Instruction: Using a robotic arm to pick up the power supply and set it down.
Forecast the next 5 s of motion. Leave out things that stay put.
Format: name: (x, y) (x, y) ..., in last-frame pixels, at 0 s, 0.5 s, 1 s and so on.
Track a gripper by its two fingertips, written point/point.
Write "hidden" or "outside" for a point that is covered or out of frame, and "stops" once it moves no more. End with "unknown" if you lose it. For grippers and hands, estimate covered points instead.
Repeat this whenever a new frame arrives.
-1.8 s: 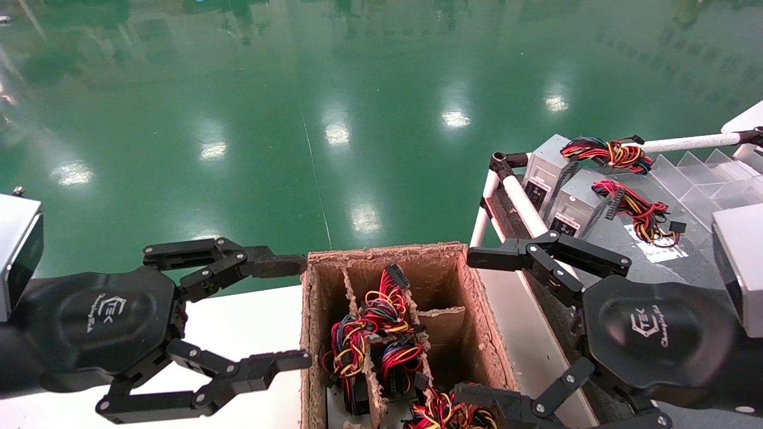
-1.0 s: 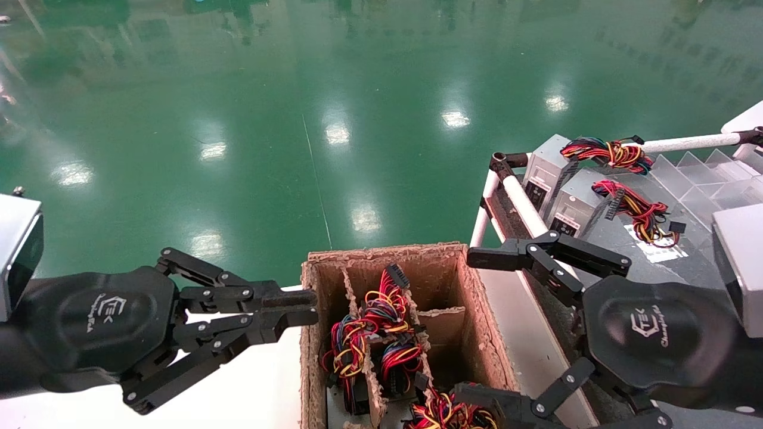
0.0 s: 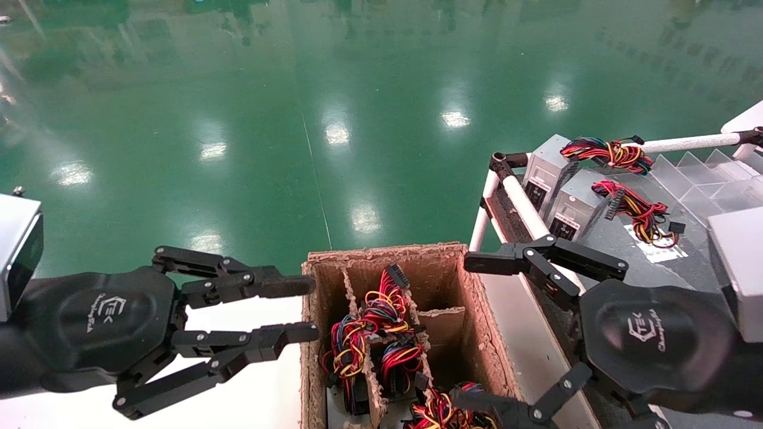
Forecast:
grey power supply with coloured cables: (432, 416) (432, 416) (432, 416) (432, 416) (426, 418) (424, 417) (408, 394) (405, 330) (535, 214) (613, 220) (661, 249)
robot's left gripper: (316, 322)/(316, 296) (309, 350)/(309, 274) (295, 376)/(298, 257) (289, 385)/(294, 252) stops
robot's right gripper: (464, 380)/(472, 280) (478, 384)/(488, 314) (475, 421)/(481, 357) outside/(473, 380) outside/(467, 407) (459, 414)/(460, 405) (430, 356)/(431, 348) (446, 238)/(448, 230) (599, 90)/(602, 84) (740, 80)/(744, 75) (732, 145)/(737, 141)

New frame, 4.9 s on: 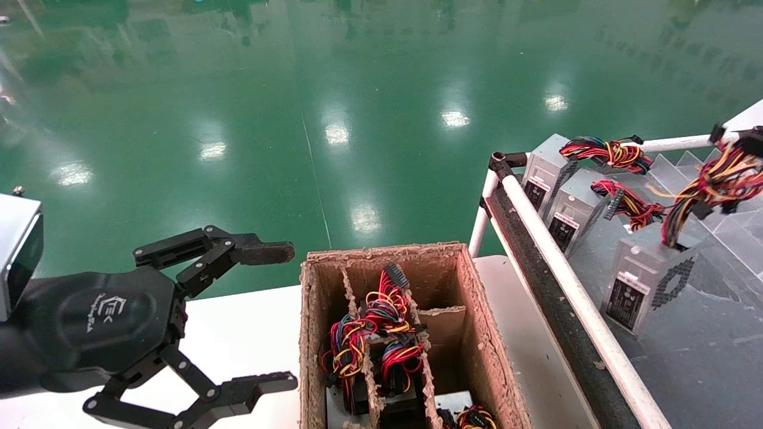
grey power supply with coloured cables: (665, 250) (643, 242) (673, 254) (696, 222) (706, 182) (673, 162) (618, 139) (611, 141) (604, 143) (606, 149) (610, 156)
robot's right gripper: (741, 136)/(746, 132) (715, 151)/(720, 148) (759, 150)/outside outside outside (729, 66)/(735, 65) (657, 48)/(662, 47) (631, 71)/(636, 70) (637, 79)/(642, 77) (642, 77)/(653, 75) (633, 71)/(660, 66)

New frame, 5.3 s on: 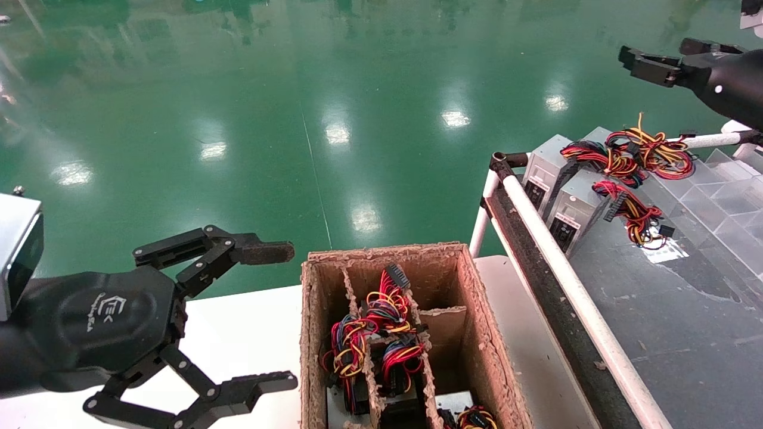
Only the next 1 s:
robot's right gripper: (622, 59)/(661, 52) (587, 60)/(631, 46) (542, 94)/(581, 68)

